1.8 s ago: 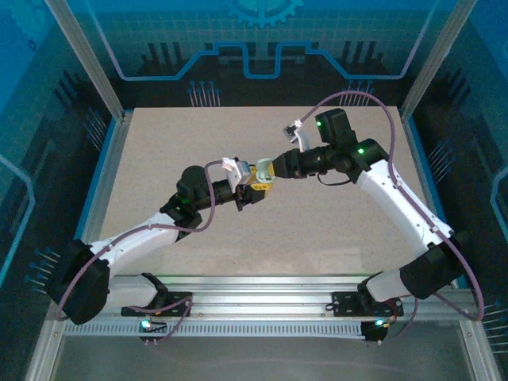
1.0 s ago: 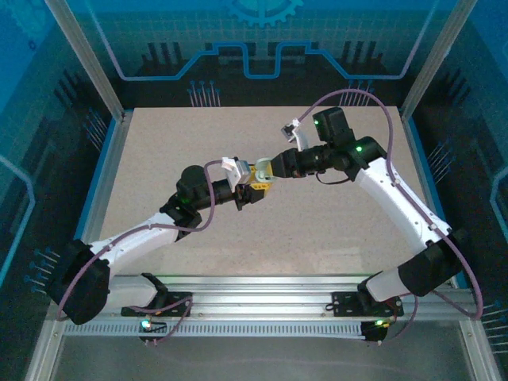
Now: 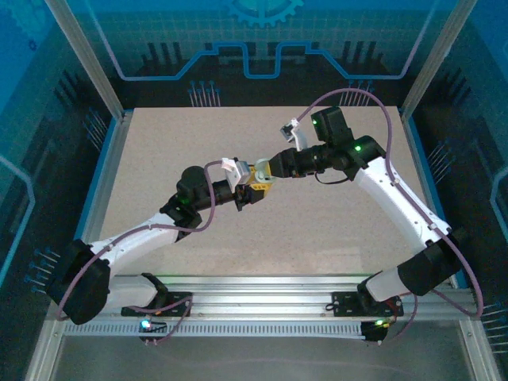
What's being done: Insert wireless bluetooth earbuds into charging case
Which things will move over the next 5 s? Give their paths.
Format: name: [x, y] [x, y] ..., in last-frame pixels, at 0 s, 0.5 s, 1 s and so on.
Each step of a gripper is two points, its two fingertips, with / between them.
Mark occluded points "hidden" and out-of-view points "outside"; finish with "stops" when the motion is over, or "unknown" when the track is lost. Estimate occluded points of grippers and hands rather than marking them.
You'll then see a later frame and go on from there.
robot's left gripper: [266, 172]/[271, 182] [266, 170]/[271, 180] [265, 168]/[270, 178] [264, 168]/[270, 178] [262, 170]/[268, 180] stops
robot's right gripper: [266, 169]/[272, 169] [268, 166]/[276, 167] [283, 148]/[293, 149] [274, 135]/[285, 138] [268, 131]/[278, 134] [266, 137]/[278, 142] [269, 130]/[283, 136] [267, 130]/[281, 136] [265, 129]/[278, 134] [260, 128]/[273, 133] [257, 124]/[270, 129]

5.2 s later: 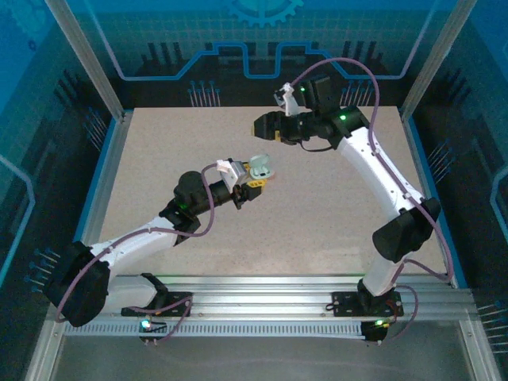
mint green earbud charging case: [260, 167] [260, 167] [260, 169] [263, 173] [266, 176] [267, 176] [269, 177] [272, 191] [274, 204] stops
robot's left gripper: [260, 167]/[266, 177] [260, 168]/[266, 178] [260, 167]/[266, 177] [262, 169]/[268, 179] [268, 173]/[273, 183] [269, 171]/[274, 182] [268, 168]/[276, 188] [257, 160]/[271, 184] [244, 158]/[263, 179] [232, 155]/[256, 174] [167, 161]/[197, 160]
robot's right gripper: [252, 130]/[266, 135] [252, 134]/[266, 138] [255, 147]/[269, 150] [266, 163]/[280, 165] [276, 171]/[286, 174] [267, 175]/[269, 180] [270, 178]/[271, 180] [289, 183]/[292, 186] [273, 202]/[277, 205] [282, 199]/[297, 206] [336, 176]/[362, 181]

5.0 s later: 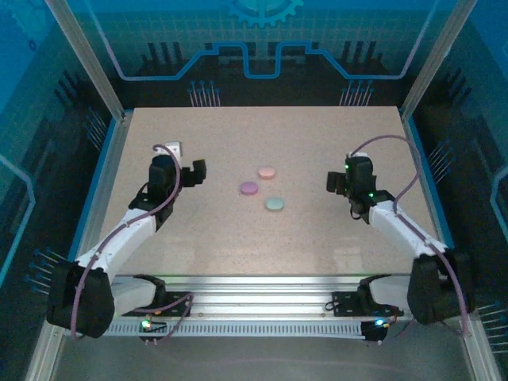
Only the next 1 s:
robot's left gripper: [168, 161]/[197, 160] [164, 183]/[191, 183] [161, 177]/[188, 176]
robot's right gripper: [335, 176]/[362, 180] [324, 190]/[348, 185] [326, 179]/[353, 176]

